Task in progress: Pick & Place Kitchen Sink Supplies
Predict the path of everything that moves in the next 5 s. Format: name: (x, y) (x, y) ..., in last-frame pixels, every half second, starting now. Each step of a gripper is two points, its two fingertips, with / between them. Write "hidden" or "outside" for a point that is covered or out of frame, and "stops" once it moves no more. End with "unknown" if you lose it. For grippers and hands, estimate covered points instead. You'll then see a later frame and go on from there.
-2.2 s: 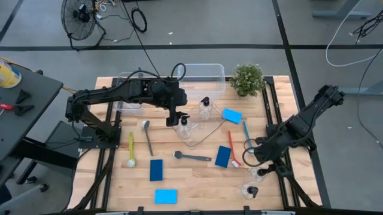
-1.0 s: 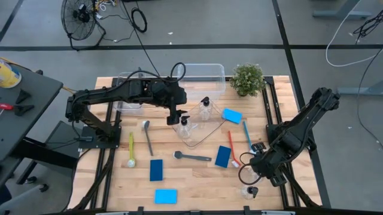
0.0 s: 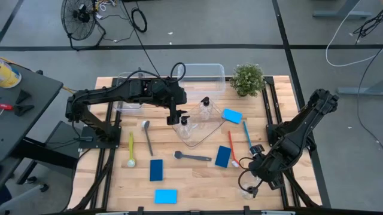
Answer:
clear soap dispenser with black pump: (257, 174) (257, 174) (257, 172) (252, 156) (247, 140) (229, 124) (218, 121) (216, 119) stops
robot's left gripper: (186, 99)/(187, 112) (186, 99)/(187, 112) (186, 98)/(187, 110) (188, 91)/(189, 104) (182, 85)/(184, 99) (174, 86)/(176, 94) (172, 85)/(173, 92) stops
robot's right gripper: (261, 178)/(256, 169) (261, 177)/(258, 172) (263, 176)/(260, 170) (264, 157)/(261, 151) (252, 140)/(251, 134) (236, 124)/(235, 119) (224, 116)/(225, 111) (218, 113)/(219, 109) (216, 115)/(217, 111) stops

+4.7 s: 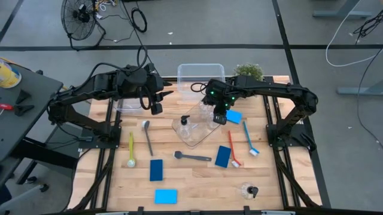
robot's left gripper: (172, 85)/(173, 91) (172, 85)/(173, 92) (172, 85)/(173, 92) (172, 85)/(173, 92) (173, 88)/(174, 94) (173, 88)/(174, 94) (174, 94)/(175, 100) stops
robot's right gripper: (215, 115)/(216, 110) (213, 116)/(215, 110) (213, 115)/(215, 105) (219, 115)/(221, 105) (231, 116)/(232, 106) (235, 120)/(237, 109) (242, 137)/(240, 126) (251, 159)/(247, 147) (258, 174)/(252, 163) (267, 185)/(259, 174) (266, 181)/(257, 169)

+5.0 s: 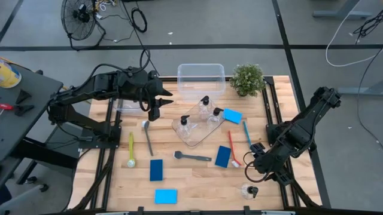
clear soap dispenser with black pump: (250, 191) (250, 191) (250, 191) (250, 191) (250, 191) (249, 191) (248, 190) (247, 189) (235, 172) (222, 154) (208, 136)
robot's left gripper: (172, 95)/(173, 102) (172, 96)/(173, 102) (172, 95)/(173, 102) (172, 95)/(173, 101) (172, 95)/(173, 101) (172, 93)/(173, 99) (171, 92)/(173, 98) (171, 92)/(173, 98) (174, 89)/(175, 96) (174, 85)/(175, 91) (174, 85)/(175, 91)
robot's right gripper: (266, 181)/(257, 169) (263, 178)/(255, 167) (264, 186)/(254, 174) (260, 194)/(250, 183) (256, 196)/(246, 186) (255, 196)/(246, 188) (254, 195)/(249, 190) (251, 192)/(246, 187) (242, 173)/(239, 168) (229, 148)/(227, 142) (213, 127)/(212, 121)

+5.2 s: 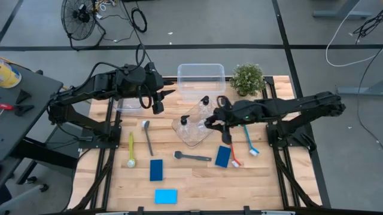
robot's right gripper: (207, 126)/(207, 121) (206, 126)/(206, 121) (205, 124)/(206, 119) (205, 125)/(206, 120) (205, 124)/(207, 118) (206, 128)/(207, 120) (225, 137)/(225, 127) (244, 141)/(246, 133) (248, 141)/(254, 136) (247, 145)/(253, 142) (246, 144)/(253, 141)

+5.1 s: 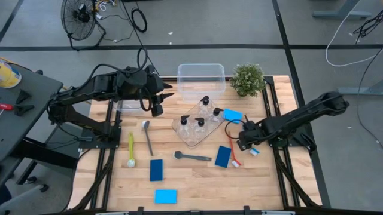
blue dish brush: (250, 140) (250, 140) (249, 139) (248, 137) (250, 124) (246, 104) (236, 91) (223, 83) (210, 74) (206, 73) (203, 81)
robot's left gripper: (172, 87)/(174, 94) (172, 87)/(174, 94) (172, 87)/(174, 94) (173, 87)/(174, 93) (173, 86)/(175, 92) (172, 84)/(173, 90) (171, 81)/(173, 88) stops
robot's right gripper: (245, 144)/(252, 141) (244, 145)/(251, 142) (247, 144)/(249, 144) (247, 144)/(247, 143) (252, 130)/(253, 130) (250, 110)/(251, 110) (229, 90)/(230, 89) (216, 76)/(216, 76) (210, 78)/(211, 77) stops

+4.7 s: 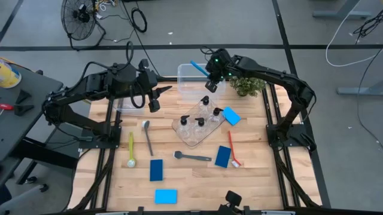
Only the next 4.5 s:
blue dish brush: (206, 73) (201, 86) (198, 91) stops
robot's left gripper: (170, 80)/(172, 86) (170, 80)/(172, 86) (170, 80)/(172, 86) (170, 80)/(172, 86) (170, 80)/(172, 86) (170, 80)/(172, 86) (170, 81)/(172, 87) (171, 83)/(173, 89) (162, 100)/(163, 106) (157, 111)/(158, 117)
robot's right gripper: (208, 79)/(208, 78) (207, 79)/(209, 77) (206, 81)/(210, 75) (206, 81)/(210, 76) (208, 84)/(210, 78) (222, 106)/(224, 100) (235, 125)/(236, 118) (234, 140)/(235, 133) (232, 147)/(233, 140) (230, 147)/(230, 141)

